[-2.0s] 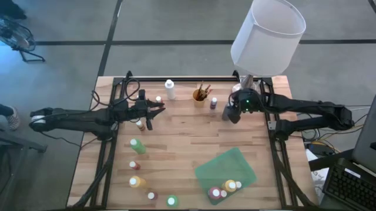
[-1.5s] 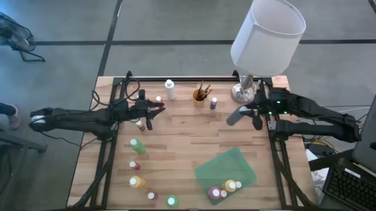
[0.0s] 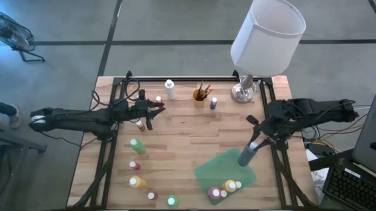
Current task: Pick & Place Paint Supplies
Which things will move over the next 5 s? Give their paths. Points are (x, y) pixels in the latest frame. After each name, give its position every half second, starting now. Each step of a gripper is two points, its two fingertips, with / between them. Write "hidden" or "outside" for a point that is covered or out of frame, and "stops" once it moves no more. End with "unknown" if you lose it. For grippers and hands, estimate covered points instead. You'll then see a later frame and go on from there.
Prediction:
large dark paint bottle: (247, 154) (247, 161) (245, 167) (245, 172) (245, 176) (244, 178) stops
robot's right gripper: (254, 150)/(250, 146) (253, 160)/(249, 156) (251, 169)/(248, 165) (249, 172)/(246, 167) (249, 176)/(246, 172) (249, 179)/(246, 175) (250, 182)/(246, 175) (253, 184)/(247, 175) (247, 172)/(241, 161) (228, 138)/(228, 130) (220, 117)/(222, 110)

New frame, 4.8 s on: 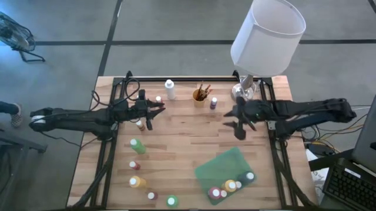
robot's right gripper: (223, 124)/(223, 117) (217, 110)/(218, 105) (210, 102)/(212, 98) (211, 101)/(215, 96) (212, 101)/(216, 96) (212, 101)/(216, 96) (212, 102)/(217, 96) (211, 105)/(216, 99) (211, 104)/(215, 99) stops

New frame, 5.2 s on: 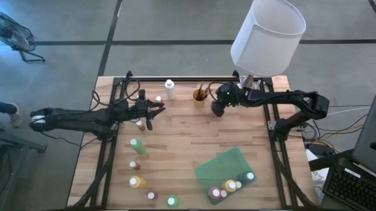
small purple paint bottle: hidden (225, 103) (236, 123) (240, 138) (241, 150) (243, 160) (245, 165) (245, 166) (245, 169) stops
robot's right gripper: (212, 102)/(214, 99) (224, 102)/(226, 98) (238, 122)/(238, 117) (243, 138)/(241, 134) (242, 150)/(240, 146) (247, 162)/(244, 158) (246, 166)/(243, 162) (248, 168)/(245, 165) (248, 171)/(245, 167) stops

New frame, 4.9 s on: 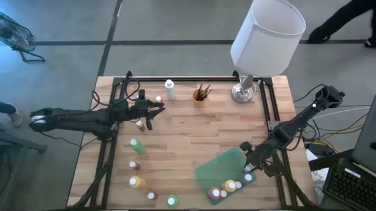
robot's right gripper: (250, 173)/(246, 168) (252, 174)/(246, 168) (254, 175)/(247, 168) (256, 173)/(250, 166) (256, 144)/(253, 138) (264, 117)/(264, 116) stops

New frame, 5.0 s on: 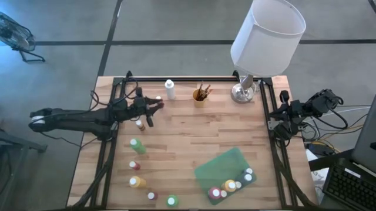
robot's left gripper: (163, 99)/(164, 103) (162, 96)/(164, 100) (166, 105)/(166, 114) (171, 135)/(170, 145) (168, 157)/(166, 167) (167, 169)/(162, 181) (165, 180)/(159, 192) (168, 186)/(159, 196) (173, 184)/(162, 193) (175, 186)/(164, 195) (176, 191)/(165, 200)

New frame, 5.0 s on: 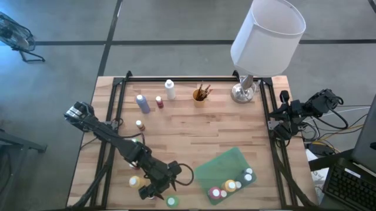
green paint bottle: (172, 201) (172, 201) (172, 201) (172, 201) (172, 201) (172, 201) (172, 201) (175, 198) (180, 188) (179, 175) (183, 164)
robot's left gripper: (176, 191)/(165, 200) (177, 195)/(165, 204) (177, 199)/(165, 208) (178, 199)/(167, 207) (177, 202)/(167, 208) (178, 201)/(168, 207) (177, 202)/(170, 206) (178, 199)/(173, 203) (185, 188)/(181, 193) (182, 173)/(179, 179) (187, 159)/(184, 165)

